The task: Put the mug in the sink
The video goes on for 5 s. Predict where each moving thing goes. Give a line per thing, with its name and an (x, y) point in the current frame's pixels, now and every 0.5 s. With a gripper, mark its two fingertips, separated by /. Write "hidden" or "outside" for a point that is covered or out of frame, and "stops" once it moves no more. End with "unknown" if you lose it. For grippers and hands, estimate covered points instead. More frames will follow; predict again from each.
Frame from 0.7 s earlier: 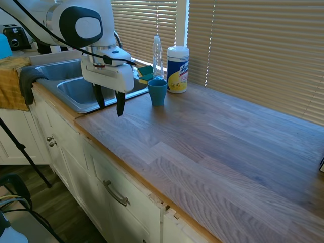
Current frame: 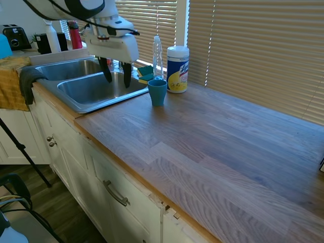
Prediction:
teal plastic cup: (157, 93) (157, 93) (157, 93) (157, 93) (157, 93) (156, 92) (145, 83) (121, 71) (121, 85) (121, 98) hidden
gripper: (129, 88)/(112, 83) (145, 72)/(130, 69) (159, 84)/(146, 80) (158, 91)/(146, 87) (157, 91)/(148, 87) (154, 91)/(150, 89) (144, 81)/(144, 81) (118, 67)/(118, 67) (116, 88)/(116, 88) (117, 99)/(117, 99) (114, 107)/(114, 107)

